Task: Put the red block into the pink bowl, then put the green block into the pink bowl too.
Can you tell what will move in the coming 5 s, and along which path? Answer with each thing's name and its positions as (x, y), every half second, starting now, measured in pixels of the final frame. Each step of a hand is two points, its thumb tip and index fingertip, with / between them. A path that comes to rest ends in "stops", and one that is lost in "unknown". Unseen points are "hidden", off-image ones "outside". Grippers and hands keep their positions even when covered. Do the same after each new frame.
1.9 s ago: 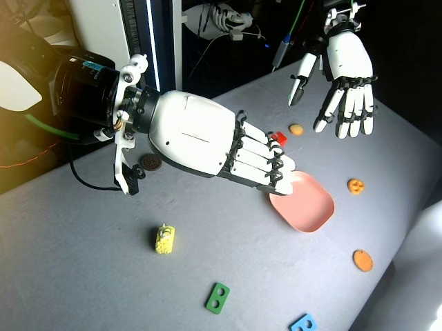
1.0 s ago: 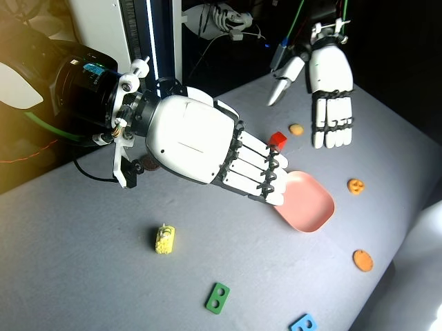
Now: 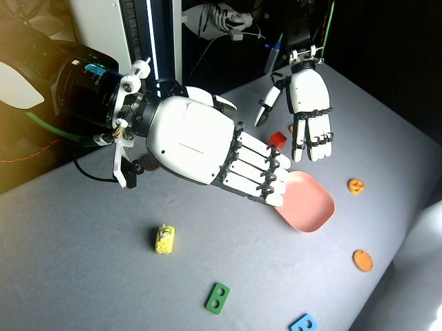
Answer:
red block: (276, 144) (276, 144) (276, 144) (276, 144) (276, 143) (275, 142) (275, 142) (287, 151) (301, 167) (310, 177) (319, 183)
right robot hand: (257, 126)/(296, 161) (263, 130)/(298, 162) (263, 132)/(295, 163) (263, 133)/(292, 163) (264, 134)/(288, 157) (266, 134)/(283, 150) (268, 134)/(282, 148) (280, 142)/(294, 158) (294, 157)/(308, 173) (303, 168)/(318, 183) (311, 174)/(328, 189)

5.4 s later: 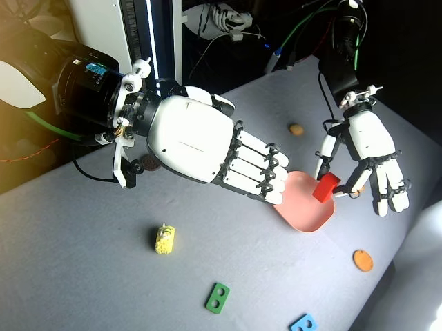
red block: (326, 188) (320, 212) (309, 214) stops
left robot hand: (233, 108)/(287, 163) (233, 108)/(286, 164) (244, 105)/(293, 167) (246, 106)/(296, 160) (247, 107)/(299, 154) (243, 133)/(281, 161) (240, 147)/(274, 168) (239, 156)/(272, 173) (240, 159)/(274, 174) (240, 163)/(270, 177) (238, 165)/(264, 180)
right robot hand: (318, 179)/(335, 194) (319, 180)/(354, 210) (315, 161)/(378, 194) (302, 128)/(349, 164) (290, 94)/(320, 134) (273, 82)/(290, 121) (269, 78)/(282, 116) (267, 76)/(279, 113) stops

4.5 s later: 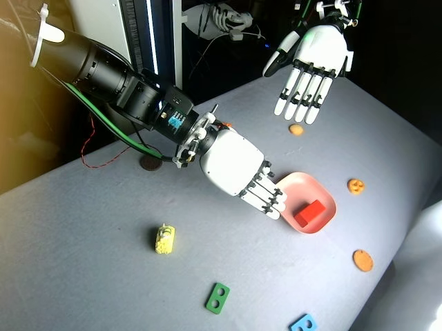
left robot hand: (240, 163)/(270, 177) (238, 165)/(264, 180) (236, 168)/(260, 182) (236, 168)/(257, 181) (237, 169)/(254, 180) (237, 170)/(252, 179) (237, 169)/(252, 179) (252, 165)/(268, 173) (275, 168)/(293, 175) (300, 173)/(319, 179) (304, 179)/(324, 183)

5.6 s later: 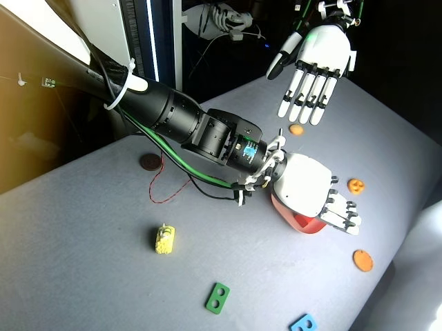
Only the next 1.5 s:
left robot hand: (302, 185)/(324, 190) (302, 177)/(330, 183) (303, 170)/(337, 177) (304, 162)/(343, 170)

